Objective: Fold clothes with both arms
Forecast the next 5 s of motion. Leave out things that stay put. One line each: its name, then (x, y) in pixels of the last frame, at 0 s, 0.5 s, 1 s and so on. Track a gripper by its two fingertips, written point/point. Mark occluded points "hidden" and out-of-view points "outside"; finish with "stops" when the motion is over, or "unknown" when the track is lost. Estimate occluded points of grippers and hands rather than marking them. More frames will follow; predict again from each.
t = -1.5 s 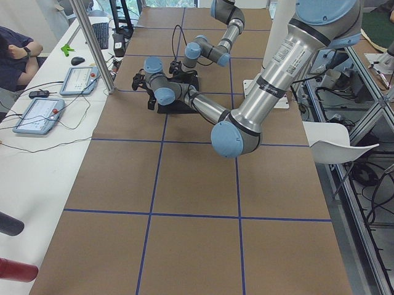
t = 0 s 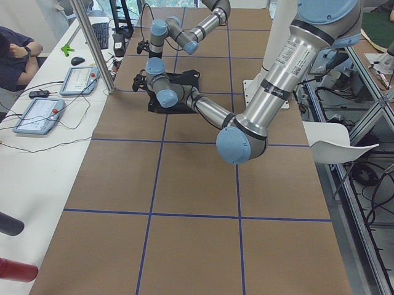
robot's left gripper: (153, 110)/(158, 97) (145, 130)/(154, 118) (141, 166)/(149, 149) (146, 181)/(152, 162) (155, 199)/(161, 178) (164, 204)/(170, 183) stops
robot's right gripper: (152, 76)/(153, 74) (164, 57)/(165, 50) (176, 35)/(176, 28) (184, 18)/(183, 12) (195, 8)/(194, 3) (200, 6)/(199, 1) stops

